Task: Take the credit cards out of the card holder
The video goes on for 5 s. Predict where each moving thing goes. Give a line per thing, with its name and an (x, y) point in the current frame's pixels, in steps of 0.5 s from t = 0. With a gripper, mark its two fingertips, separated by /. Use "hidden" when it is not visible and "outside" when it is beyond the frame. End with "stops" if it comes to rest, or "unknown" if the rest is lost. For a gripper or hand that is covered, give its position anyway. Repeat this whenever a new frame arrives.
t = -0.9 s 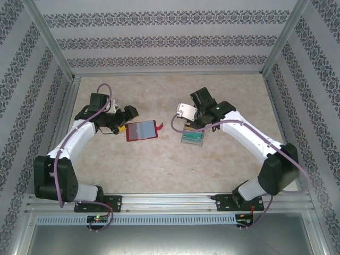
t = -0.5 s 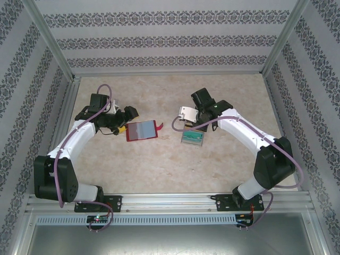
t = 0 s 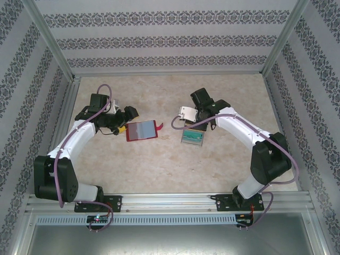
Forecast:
robot's left gripper: (128, 127)/(139, 117) (128, 127)/(139, 117) (128, 127)/(139, 117) (128, 127)/(139, 117) (128, 127)/(139, 117) (128, 128)/(140, 118) (121, 126)/(135, 116) (122, 121)/(134, 113) (140, 124)/(144, 122) (128, 129)/(129, 128) (128, 136)/(129, 135)
robot's right gripper: (196, 121)/(196, 121) (197, 118)/(197, 117) (197, 120)/(197, 120) (197, 122)/(197, 121) (199, 118)/(200, 114) (197, 105)/(206, 100) (197, 117)/(216, 114) (209, 117)/(229, 118) (182, 115)/(200, 114) (153, 118)/(161, 118) (148, 129)/(154, 129)

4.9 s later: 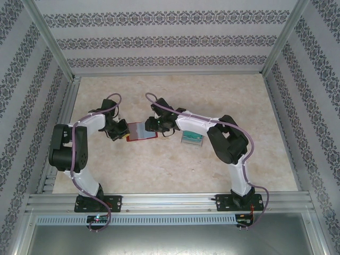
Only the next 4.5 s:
robot's left gripper: (128, 135)/(128, 135) (129, 136)/(129, 136) (129, 136)/(130, 136) (129, 136)/(130, 136) (129, 136)/(130, 136) (130, 136)/(130, 136) (126, 135)/(133, 130) (104, 113)/(120, 103) (85, 129)/(104, 123) (88, 126)/(106, 121)
robot's right gripper: (148, 128)/(154, 128) (147, 130)/(153, 131) (137, 130)/(144, 131) (142, 125)/(151, 126) (146, 129)/(154, 130) (139, 130)/(147, 132) (145, 119)/(160, 121) (190, 103)/(208, 105) (224, 122)/(244, 125) (225, 115)/(243, 117)

